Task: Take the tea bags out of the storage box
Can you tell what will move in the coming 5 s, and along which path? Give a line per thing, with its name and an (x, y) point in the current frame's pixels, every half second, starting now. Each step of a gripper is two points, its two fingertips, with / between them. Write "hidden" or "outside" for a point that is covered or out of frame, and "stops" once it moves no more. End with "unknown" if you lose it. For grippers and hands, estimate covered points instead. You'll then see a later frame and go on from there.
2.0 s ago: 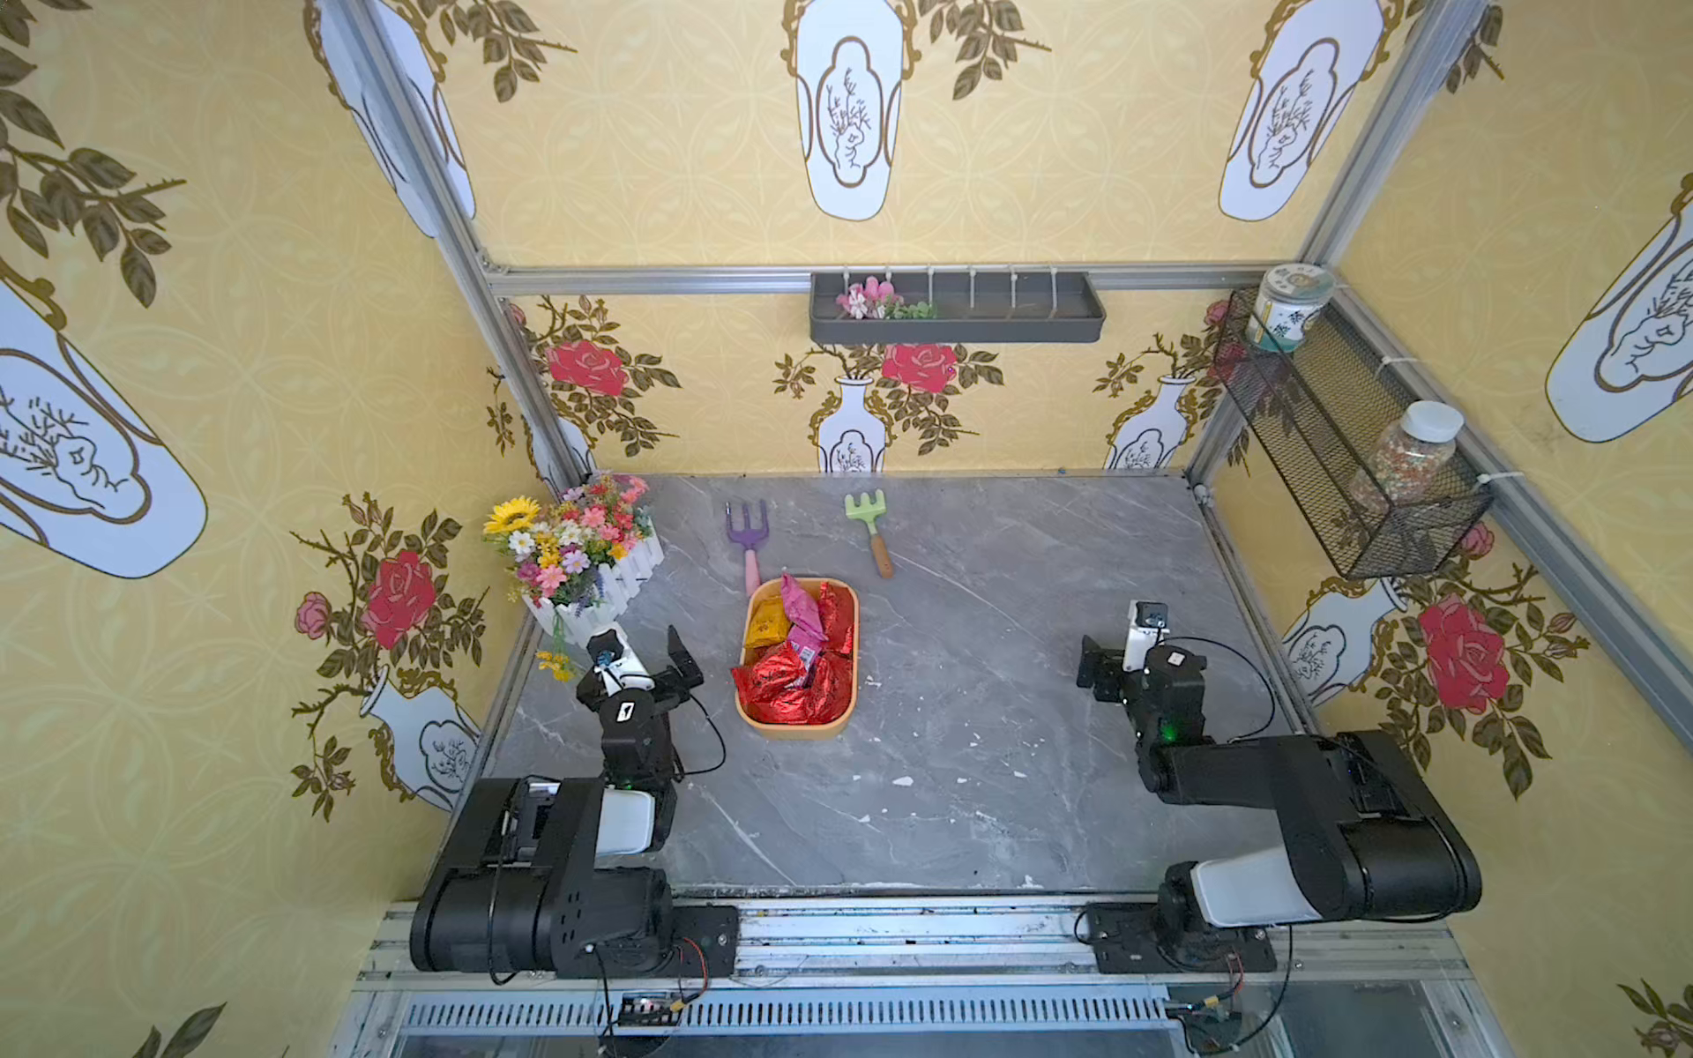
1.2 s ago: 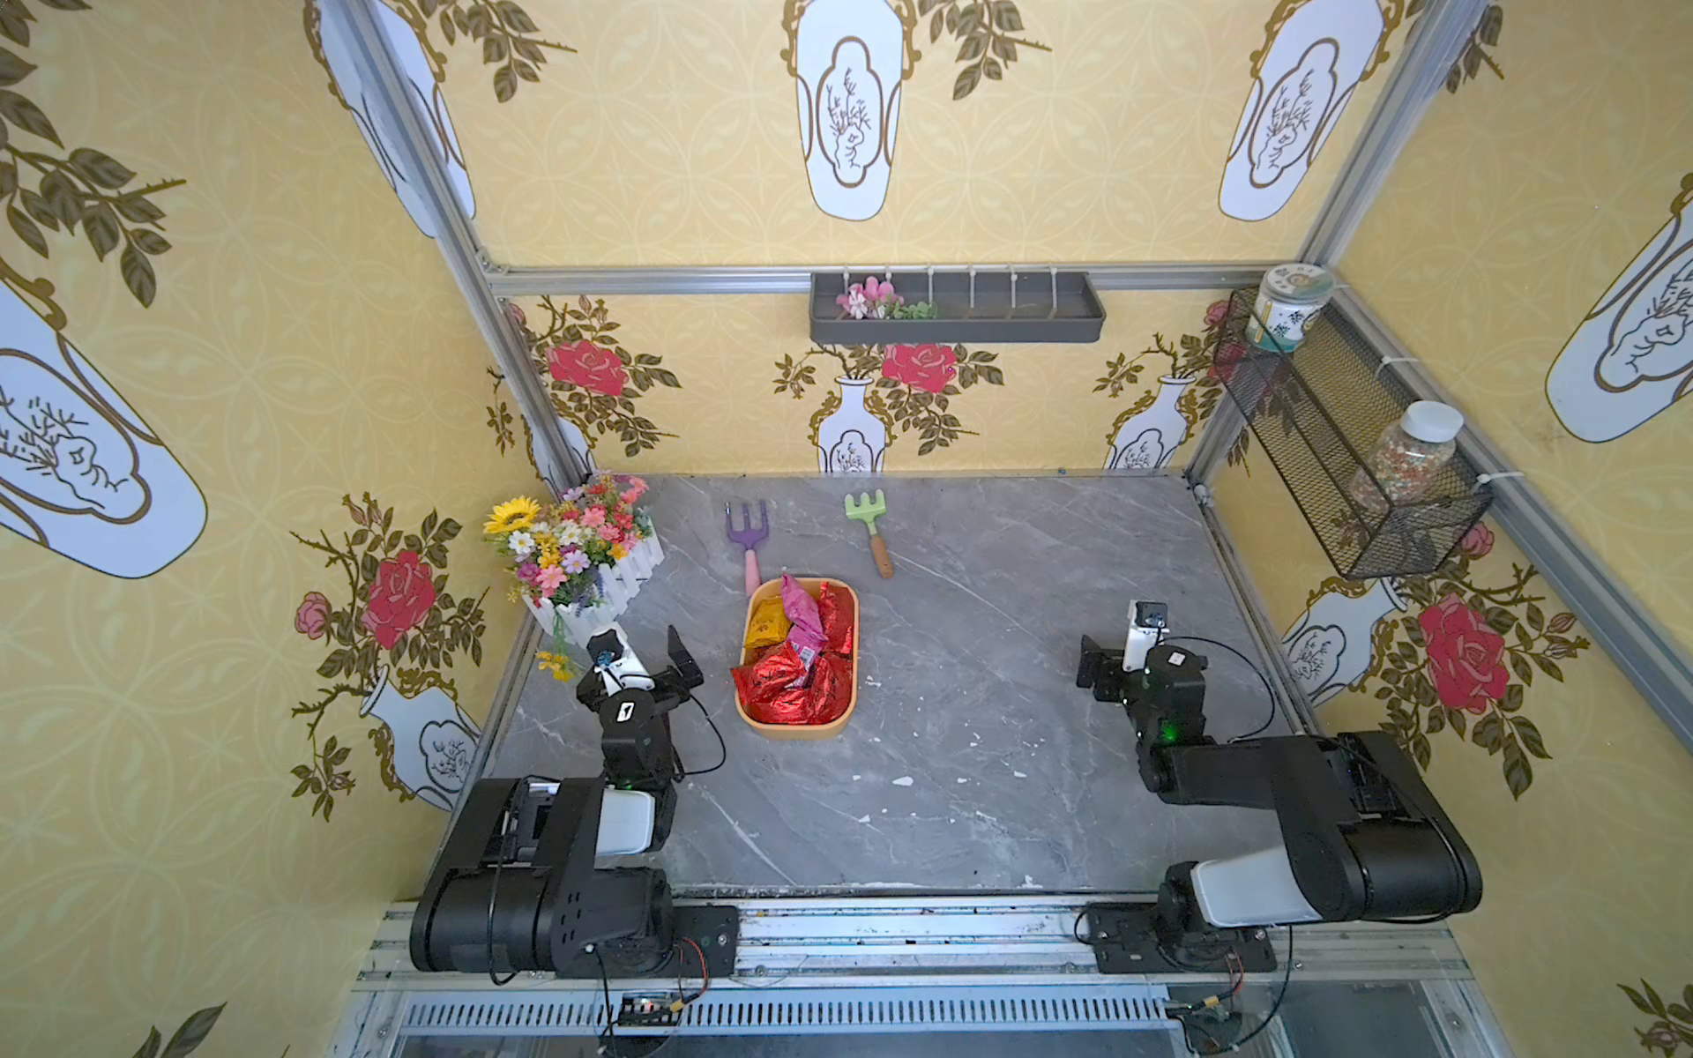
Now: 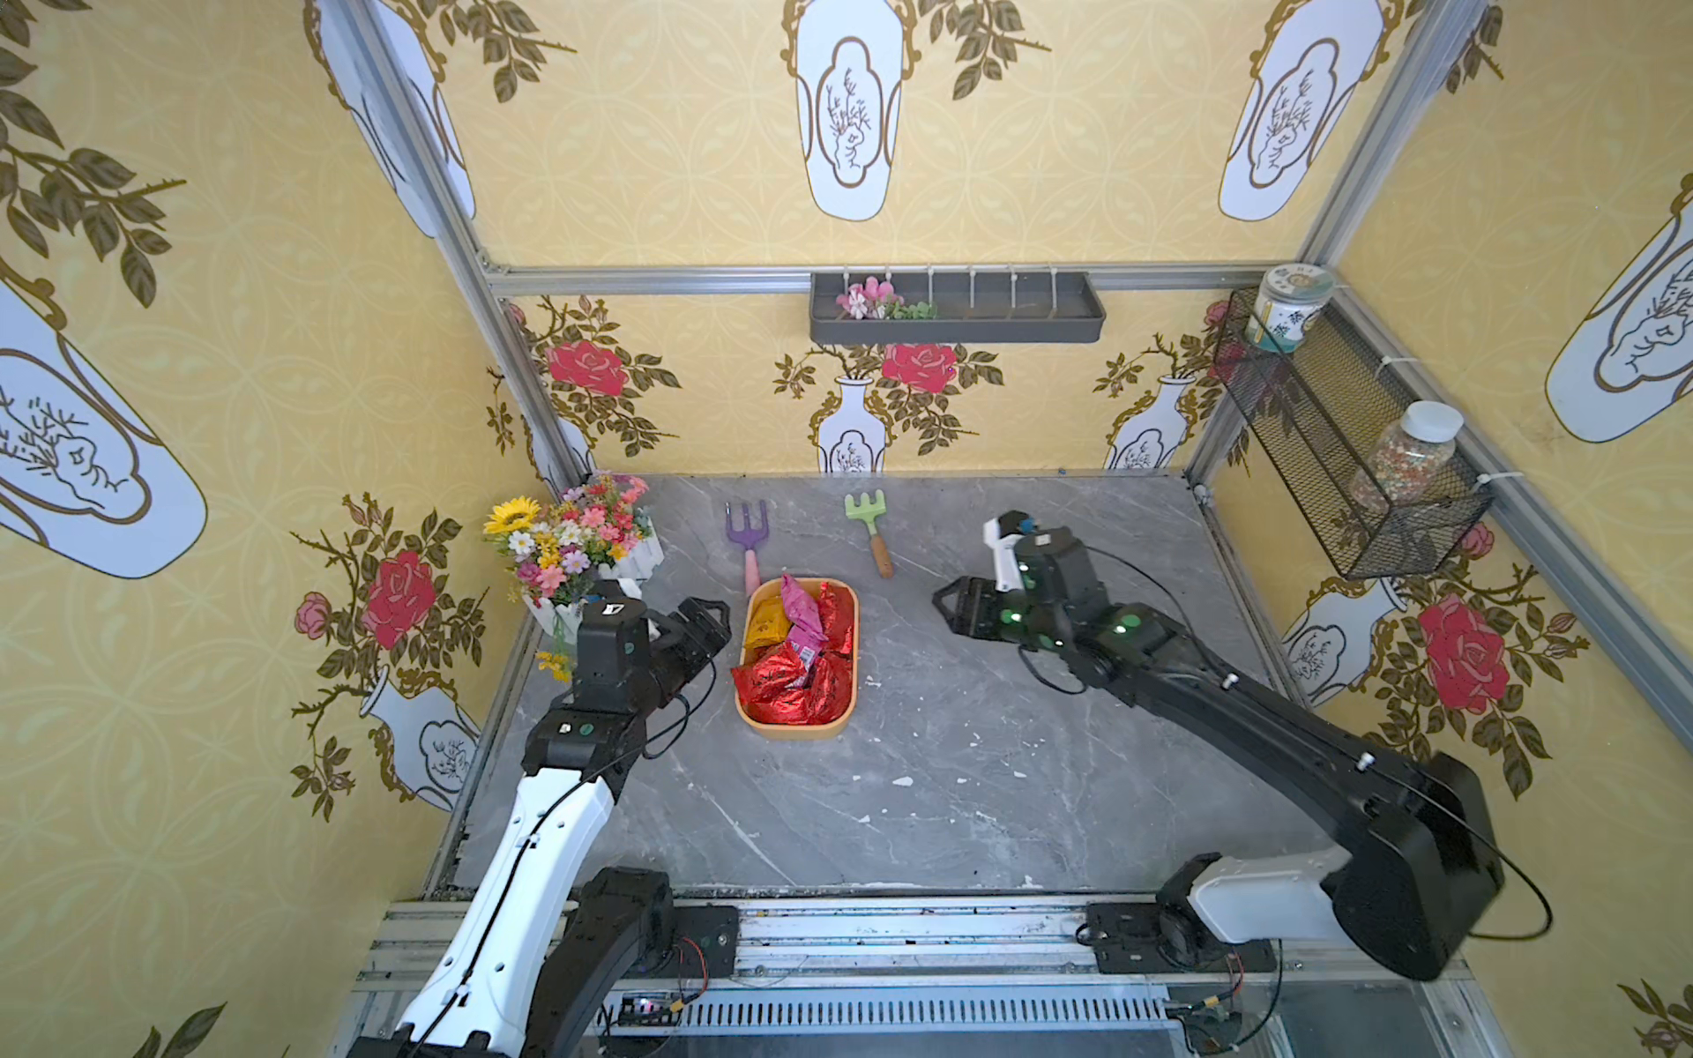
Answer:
pink tea bag: (801, 616) hidden hidden hidden hidden hidden (840, 586) (966, 579) (1046, 586) stops
robot's left gripper: (690, 646)/(727, 606) (712, 717)/(744, 673) (718, 731)/(749, 684) (722, 733)/(753, 686) (723, 732)/(754, 685) (725, 717)/(755, 670) (763, 674)/(791, 631) (869, 628)/(902, 591) (908, 620)/(937, 582) (887, 604)/(913, 566) (820, 637)/(843, 595)
robot's right gripper: (935, 597)/(968, 602) (782, 641)/(813, 626) (792, 634)/(811, 621) (799, 626)/(816, 614) (806, 624)/(812, 620) (817, 625)/(819, 624) (853, 616)/(855, 615) (980, 607)/(982, 607) (1068, 602)/(1070, 602) stops

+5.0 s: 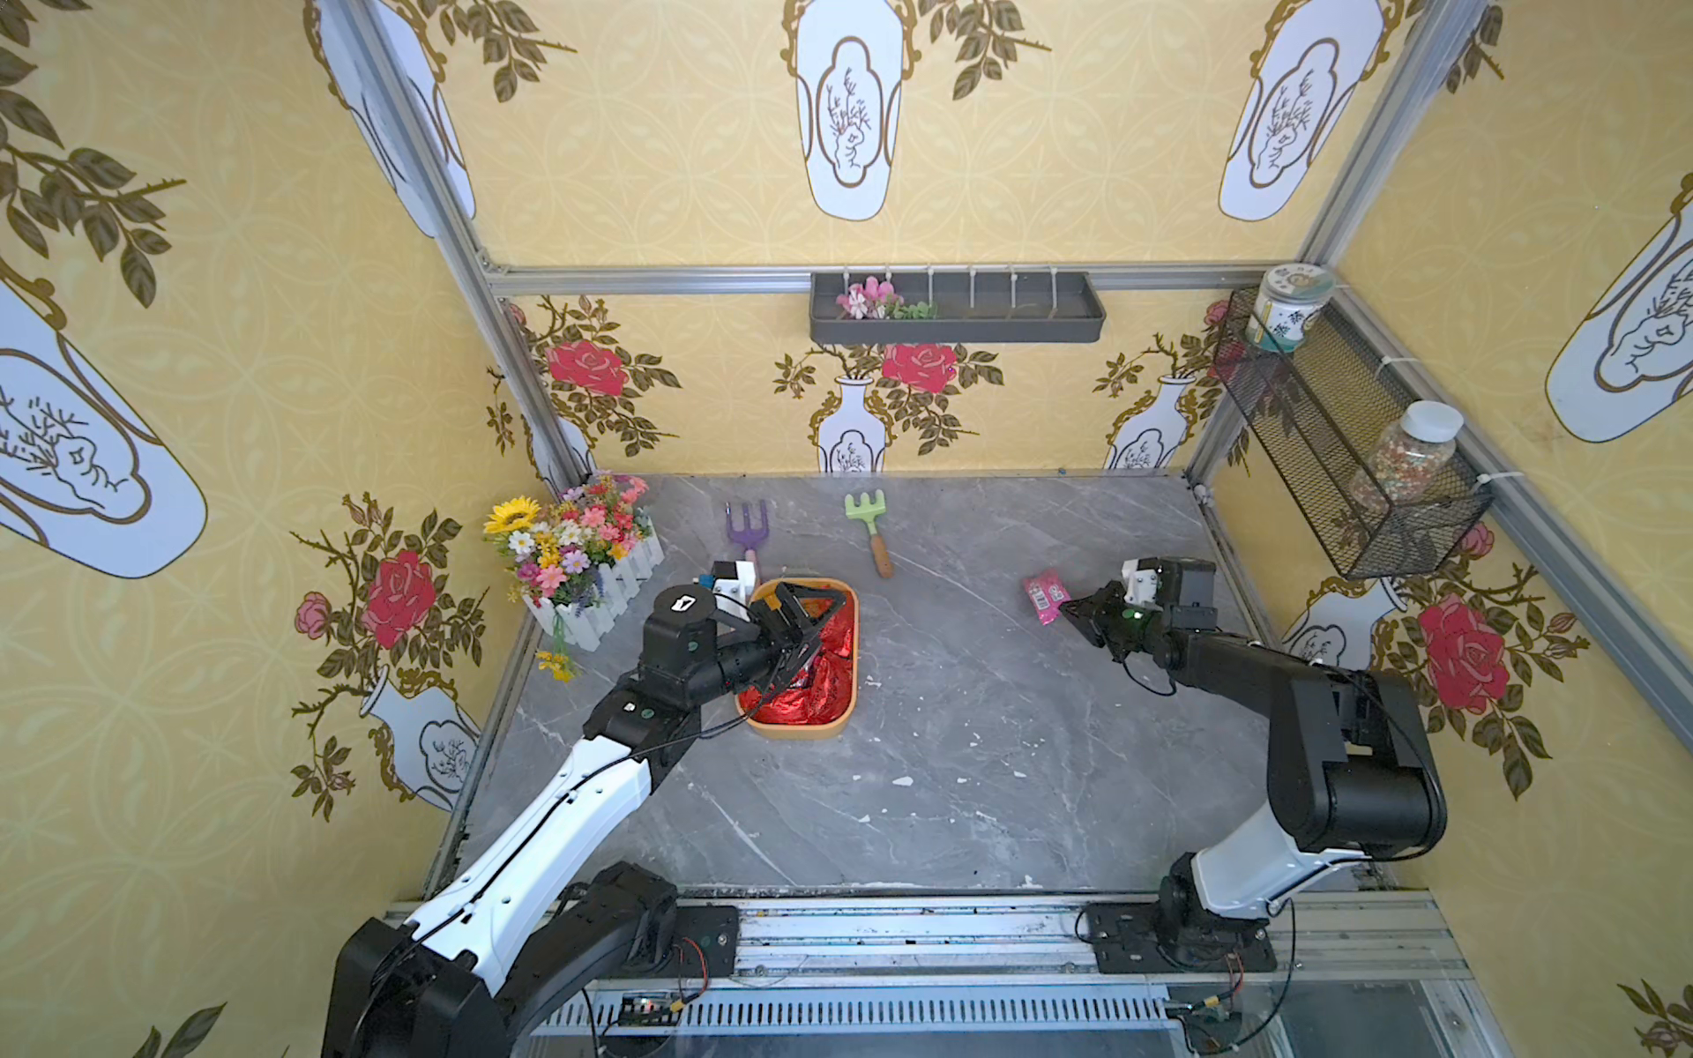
robot's left gripper: (819, 638)/(842, 597) (811, 648)/(833, 605) (808, 654)/(831, 610) (779, 665)/(811, 622) (761, 694)/(793, 651) (748, 699)/(778, 657) (739, 710)/(772, 664) (737, 708)/(770, 663) stops
robot's right gripper: (1062, 606)/(1063, 607) (1056, 617)/(1057, 619) (1059, 621)/(1074, 643) (1073, 623)/(1102, 644) (1002, 626)/(1028, 631) (891, 647)/(914, 643) (819, 649)/(847, 643) (817, 657)/(842, 655) (814, 649)/(841, 649) (816, 655)/(840, 655) (828, 659)/(833, 659)

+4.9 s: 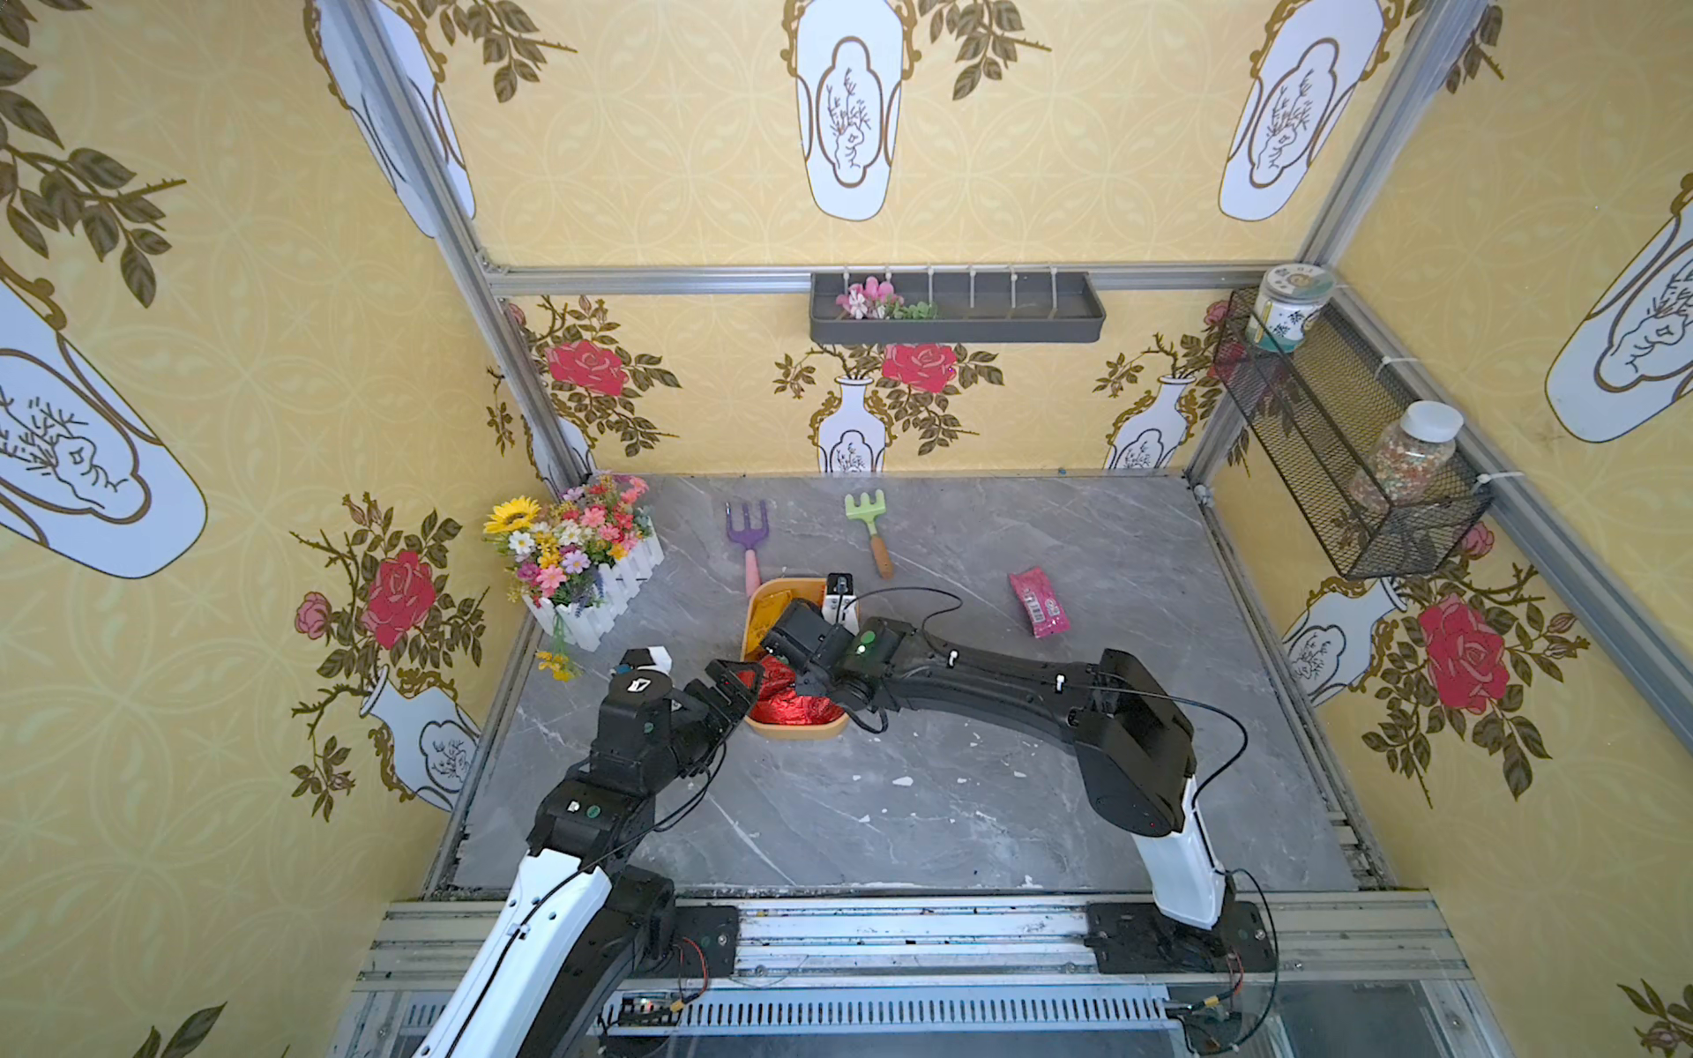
small red tea bag: (820, 677) (823, 680) (868, 648) (935, 633) (980, 620) (988, 613) stops
robot's left gripper: (727, 714)/(761, 667) (726, 711)/(760, 663) (752, 681)/(789, 640) (794, 690)/(834, 653) (789, 698)/(828, 661) (783, 706)/(823, 667) (776, 705)/(817, 664) (768, 675)/(816, 638) (776, 628)/(829, 596) (782, 603)/(833, 577) (794, 586)/(840, 569)
robot's right gripper: (826, 659)/(834, 659) (838, 648)/(840, 648) (882, 605)/(884, 605) (969, 582)/(971, 582) (968, 585)/(970, 585) (971, 579)/(972, 578) (968, 589)/(975, 583) (963, 580)/(993, 563) (969, 609)/(1005, 600) (964, 653)/(997, 648) (956, 679)/(984, 678)

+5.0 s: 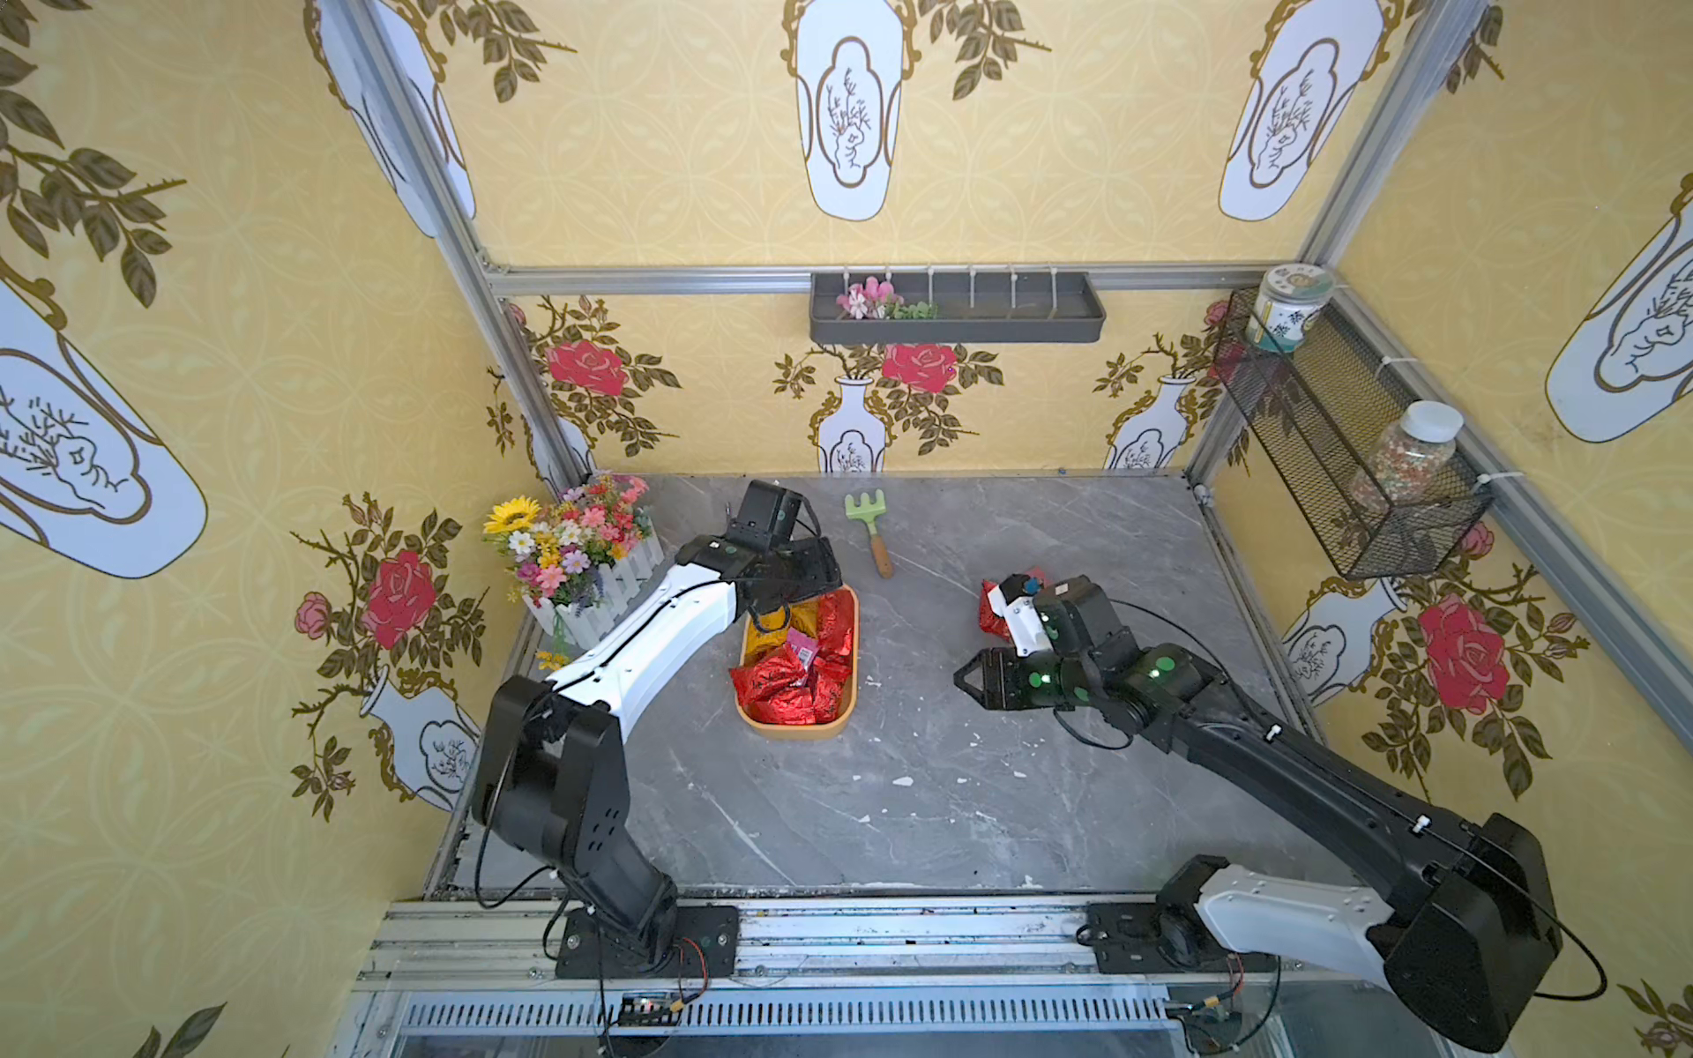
wide red tea bag: (833, 622) (833, 622) (833, 622) (831, 622) (825, 595) (895, 580) (947, 581) (958, 592) (958, 601) stops
robot's left gripper: (792, 587)/(838, 569) (810, 591)/(841, 582) (816, 592)/(836, 586) (825, 587)/(828, 587) (825, 556)/(828, 555) (898, 535)/(900, 534) (943, 544)/(945, 542) (954, 554)/(956, 553) (948, 570)/(950, 568) (944, 572)/(958, 561) (934, 527)/(962, 509)
robot's right gripper: (956, 679)/(984, 678) (958, 677)/(985, 676) (957, 679)/(984, 678) (955, 679)/(983, 679) (969, 666)/(996, 666) (1031, 644)/(1061, 649) (1047, 660)/(1078, 665) stops

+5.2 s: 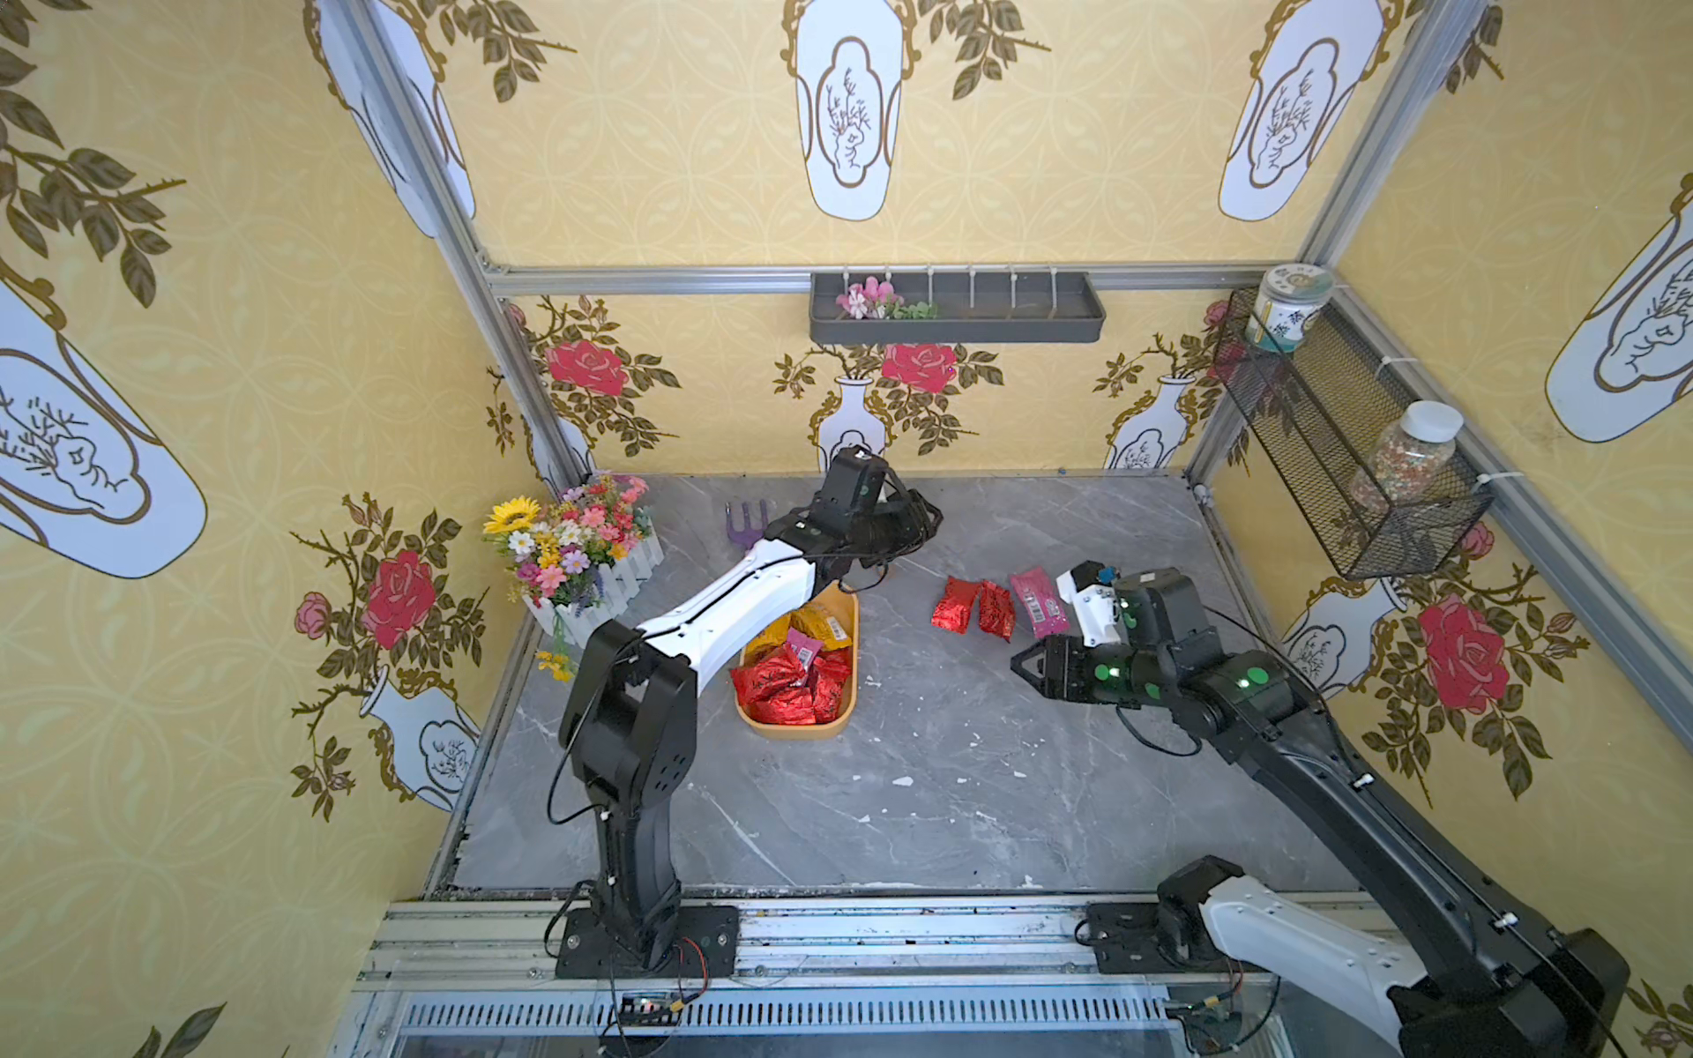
long red tea bag: (775, 672) (775, 672) (775, 672) (775, 672) (776, 671) (798, 657) (820, 643) (905, 633) (1040, 654) (1085, 683) (1085, 684)
robot's left gripper: (911, 532)/(941, 515) (802, 592)/(832, 568) (727, 648)/(750, 614) (722, 688)/(742, 651) (725, 692)/(745, 655) (724, 687)/(745, 651) (726, 686)/(746, 650) (781, 674)/(806, 644) (863, 687)/(892, 664) (933, 709)/(964, 689) (934, 703)/(963, 682)
robot's right gripper: (1011, 664)/(1036, 667) (892, 647)/(915, 645) (805, 644)/(825, 642) (782, 653)/(800, 649) (783, 662)/(796, 659) (796, 661)/(797, 661) (808, 647)/(809, 647) (938, 625)/(939, 625) (1070, 663)/(1071, 664) (1101, 699)/(1102, 700) (1101, 704)/(1101, 705)

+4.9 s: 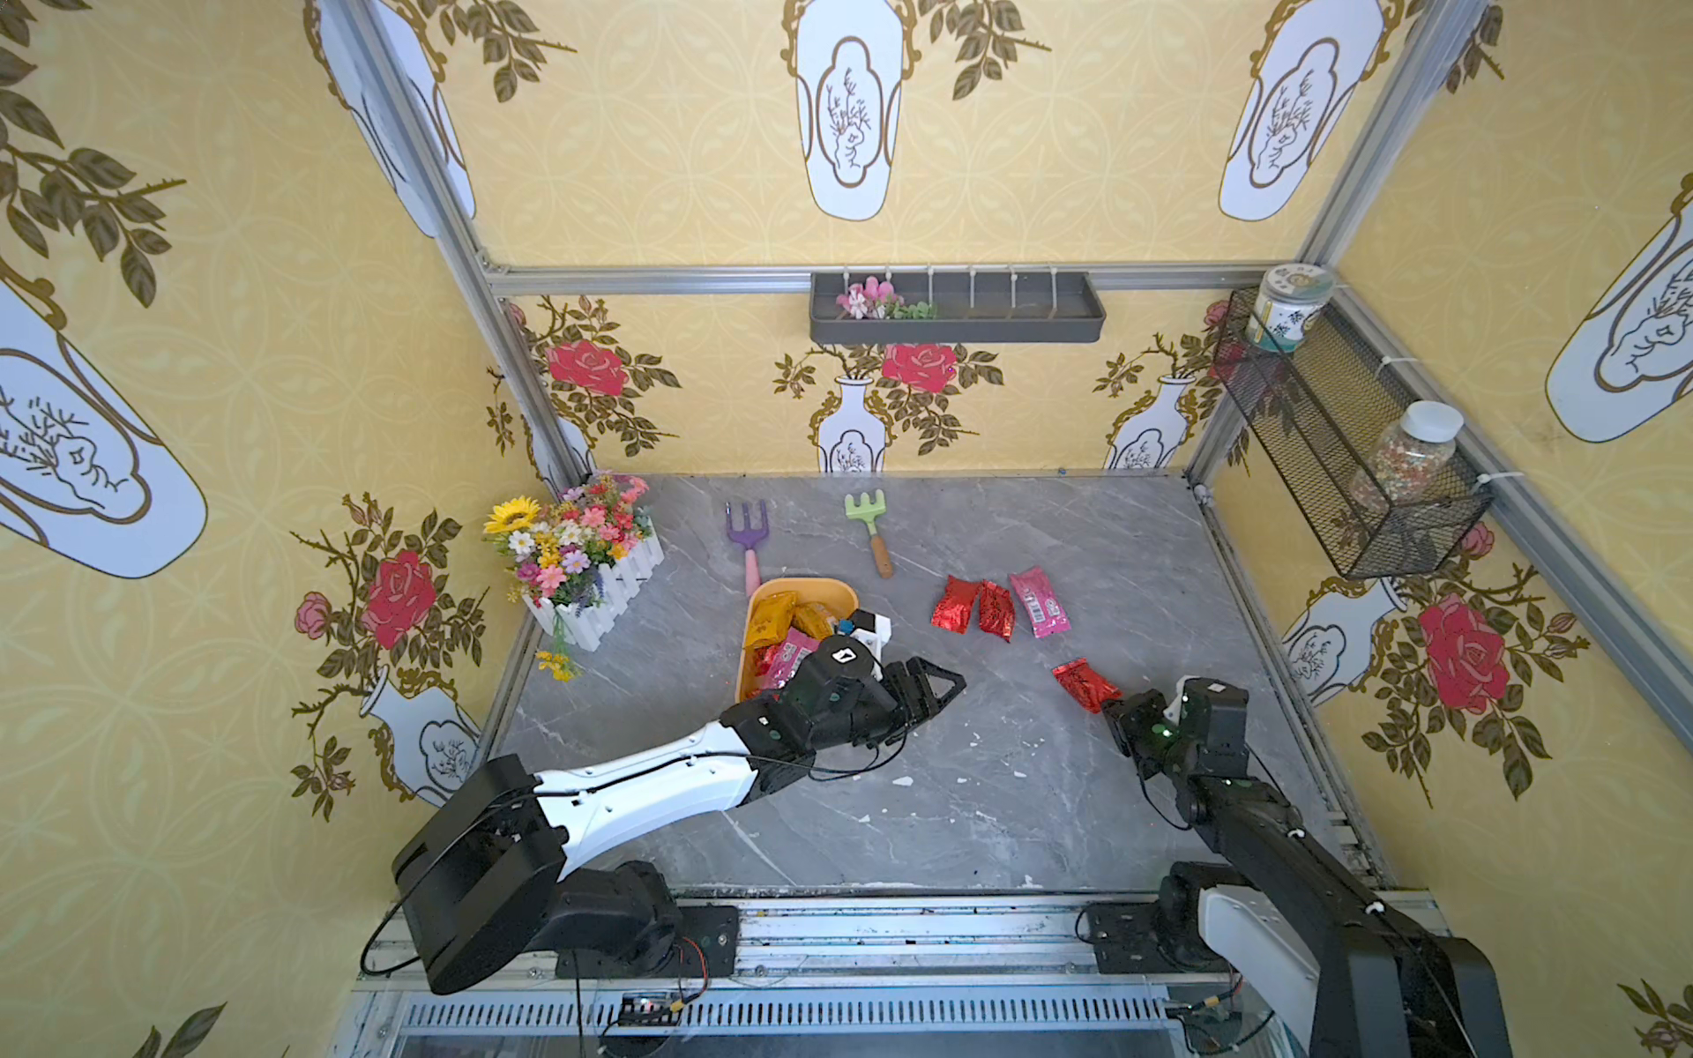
yellow tea bag: (767, 624) (767, 624) hidden (767, 624) (767, 624) (767, 624) (767, 624) (767, 625) (771, 620) (804, 600) (857, 598)
robot's left gripper: (935, 703)/(964, 683) (913, 684)/(945, 661) (832, 631)/(871, 603) (731, 632)/(769, 598) (712, 671)/(740, 632) (720, 684)/(744, 645) (721, 691)/(745, 652) (722, 697)/(746, 657) (724, 695)/(747, 655) (726, 686)/(747, 647) (767, 687)/(793, 652)
robot's right gripper: (1103, 703)/(1103, 704) (1093, 689)/(1100, 707) (1117, 677)/(1138, 707) (934, 620)/(961, 626) (818, 598)/(843, 604) (780, 593)/(804, 601) (773, 592)/(797, 601) (769, 599)/(787, 607) (784, 597)/(796, 606) (814, 570)/(823, 579) (923, 582)/(929, 591)

